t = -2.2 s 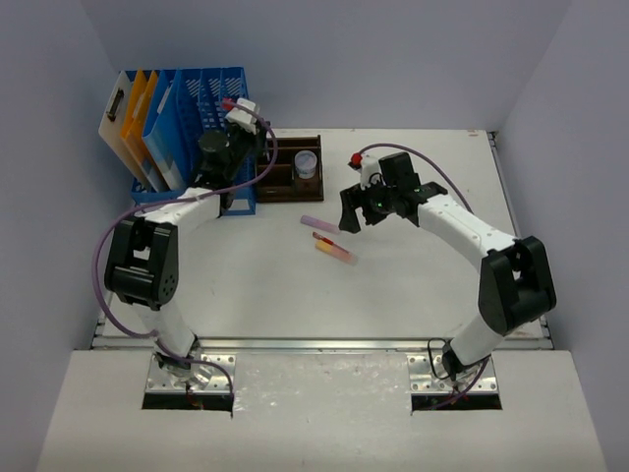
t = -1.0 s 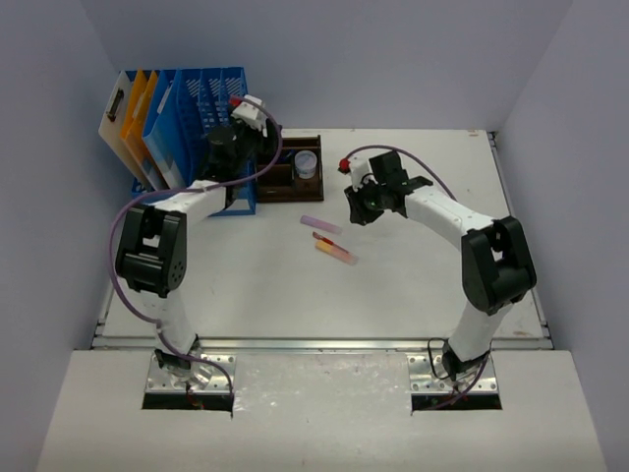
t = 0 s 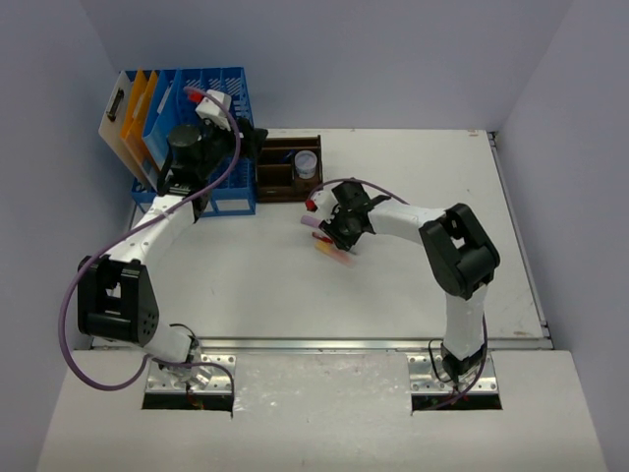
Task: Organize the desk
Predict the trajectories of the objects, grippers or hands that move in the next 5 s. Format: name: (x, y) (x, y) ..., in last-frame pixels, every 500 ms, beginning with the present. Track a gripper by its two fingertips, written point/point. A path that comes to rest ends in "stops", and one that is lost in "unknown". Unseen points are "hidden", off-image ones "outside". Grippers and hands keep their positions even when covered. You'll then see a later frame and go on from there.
red pen: (334, 244) (335, 241) (325, 216) (311, 193) (304, 195) (297, 190) hidden hidden hidden hidden (283, 161)
robot's left gripper: (239, 121)/(264, 130) (238, 123)/(262, 132) (249, 151)/(270, 162) (272, 178)/(287, 178) (290, 179)/(300, 176) (296, 174)/(297, 174) (266, 116)/(267, 116) (267, 114)/(268, 115) (275, 120)/(276, 120) (269, 123)/(283, 130) (260, 111)/(281, 119)
robot's right gripper: (339, 246)/(343, 239) (339, 250)/(339, 250) (330, 208)/(330, 208) (314, 196)/(314, 196) (307, 200)/(307, 200) (298, 200)/(305, 197) (311, 200)/(328, 192) (318, 207)/(336, 197) (325, 210)/(342, 199) (340, 225)/(354, 213) (335, 231)/(344, 220)

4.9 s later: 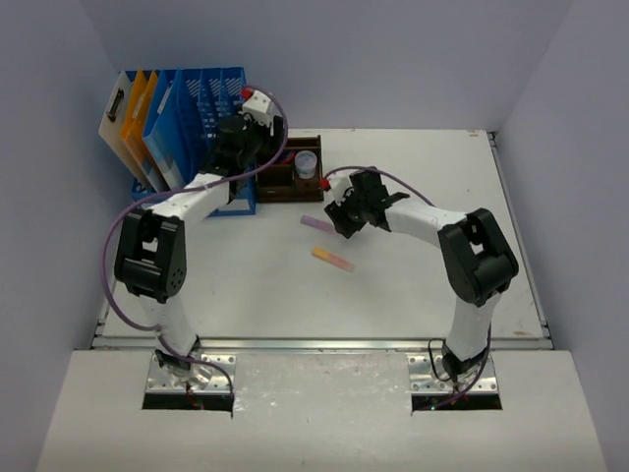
purple highlighter: (320, 224) (320, 224) (321, 233) (311, 186) (300, 192) (297, 192) (280, 180) (270, 161) (273, 162) (277, 165) (285, 172)
robot's left gripper: (265, 120)/(284, 128) (253, 123)/(281, 134) (246, 144)/(273, 150) (254, 186)/(276, 184) (270, 189)/(287, 180) (277, 187)/(288, 179) (283, 179)/(285, 177) (266, 146)/(269, 147) (267, 150)/(271, 151) (275, 151)/(278, 153) (286, 159)/(289, 160)
robot's right gripper: (337, 229)/(347, 218) (330, 231)/(339, 220) (330, 236)/(333, 232) (321, 198)/(324, 195) (305, 199)/(308, 196) (302, 198)/(306, 194) (298, 203)/(307, 192) (311, 207)/(331, 190) (326, 209)/(347, 193) (329, 211)/(350, 196) (331, 212)/(351, 197)

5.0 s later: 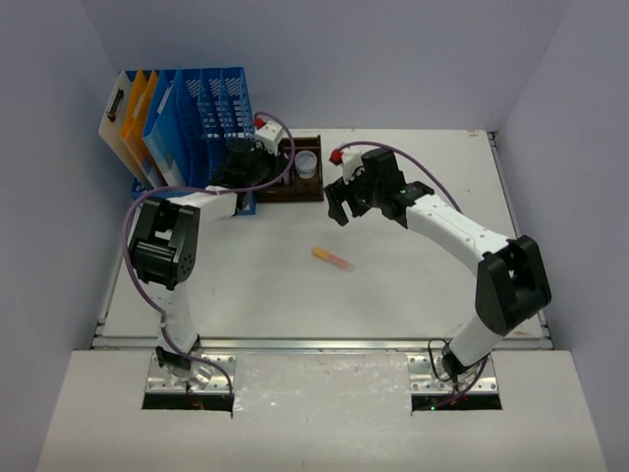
purple highlighter: (285, 172) (280, 177) (274, 180) (274, 180) (274, 180) (274, 180) (274, 180) (274, 180) (274, 180) hidden (274, 180)
orange highlighter: (333, 259) (333, 259) (333, 259) (327, 240) (322, 221) (317, 211) (313, 215) (310, 219) (308, 221) (290, 185) (276, 158)
robot's left gripper: (286, 159)/(289, 160) (281, 159)/(294, 166) (258, 116)/(284, 129) (242, 167)/(267, 174) (251, 189)/(271, 188) (271, 214)/(286, 206) (285, 218)/(297, 209) (293, 212)/(300, 207) (299, 210)/(301, 209) (290, 179)/(293, 179) (266, 144)/(270, 143)
robot's right gripper: (331, 212)/(351, 197) (338, 231)/(355, 216) (331, 260)/(341, 247) (333, 260)/(338, 253) (329, 237)/(331, 234) (317, 216)/(320, 213) (312, 218)/(315, 215) (309, 222)/(312, 219) (306, 225)/(309, 222) (301, 230)/(321, 209) (328, 211)/(352, 195)

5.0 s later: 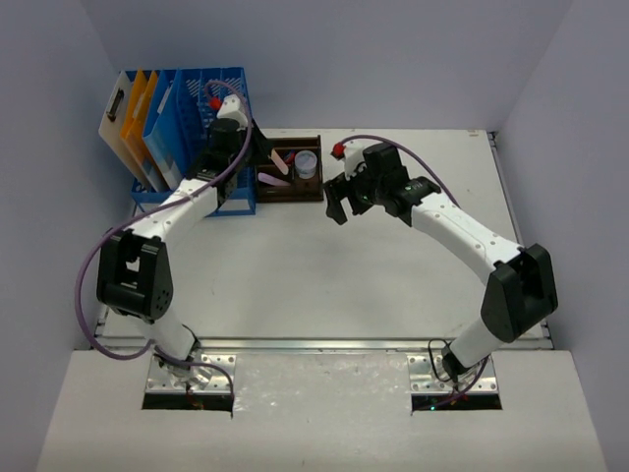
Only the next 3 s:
orange highlighter: (275, 157) (273, 156) (278, 163) (280, 169) (283, 171) hidden (277, 178)
robot's left gripper: (266, 144)/(270, 143) (262, 144)/(266, 143) (270, 149)/(274, 149) (275, 157)/(279, 156) (277, 162)/(281, 162) (273, 169)/(284, 168) (255, 118)/(289, 119)

